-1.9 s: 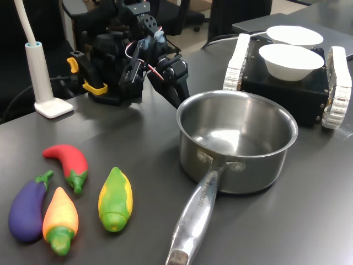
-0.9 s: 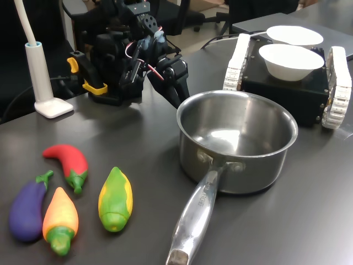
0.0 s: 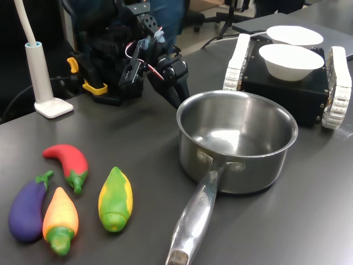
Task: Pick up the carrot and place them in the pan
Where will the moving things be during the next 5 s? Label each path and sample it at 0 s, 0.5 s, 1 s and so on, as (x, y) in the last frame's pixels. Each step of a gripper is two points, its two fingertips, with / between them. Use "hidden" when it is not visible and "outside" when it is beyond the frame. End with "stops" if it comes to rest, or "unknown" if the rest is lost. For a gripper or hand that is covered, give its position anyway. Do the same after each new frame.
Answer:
purple toy eggplant: (28, 209) (28, 209) (28, 209) (28, 209) (28, 209) (28, 209) (28, 209) (28, 209) (28, 209) (28, 209) (17, 210)
black robot gripper: (183, 110)/(187, 109) (181, 98)/(185, 97) (183, 82)/(186, 79) (189, 67)/(192, 64) (188, 61)/(192, 58) (148, 77)/(157, 75) (108, 93)/(123, 91) (75, 121)/(102, 116) (47, 156)/(90, 146) (27, 188)/(80, 177) (6, 207)/(58, 200)

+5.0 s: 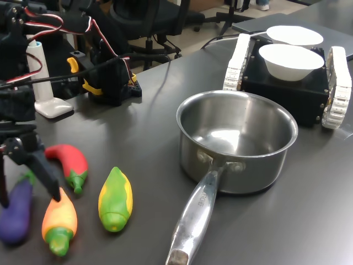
orange toy carrot: (60, 221) (61, 221) (62, 220) (63, 221) (64, 221) (62, 221) (42, 224) (38, 213) (51, 161) (49, 77) (113, 32)
purple toy eggplant: (17, 210) (29, 210) (29, 210) (28, 211) (25, 214) (19, 218) stops
green and yellow toy corn: (115, 200) (115, 200) (115, 200) (115, 200) (111, 200) (106, 201) stops
black robot gripper: (6, 207)/(58, 200) (24, 202)/(76, 194) (41, 195)/(93, 186) (45, 211)/(96, 197) (43, 220)/(93, 208) (39, 225)/(82, 221) (36, 225)/(56, 220) (36, 212)/(55, 212) (50, 160)/(69, 165) (53, 83)/(72, 86) (116, 38)/(135, 38)

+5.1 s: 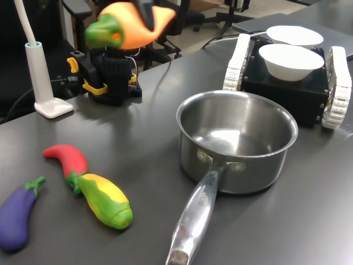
orange toy carrot: (130, 25) (199, 47) (227, 88) (232, 106) (232, 114) (236, 130) (241, 146) (244, 152) stops
black robot gripper: (132, 31)/(151, 30) (199, 52)/(216, 51) (226, 91)/(242, 91) (231, 106)/(247, 105) (232, 107)/(251, 103) (233, 92)/(254, 78) (235, 77)/(257, 53) (229, 40)/(237, 30) (213, 37)/(216, 34) (195, 88)/(199, 85) (185, 110)/(190, 108)

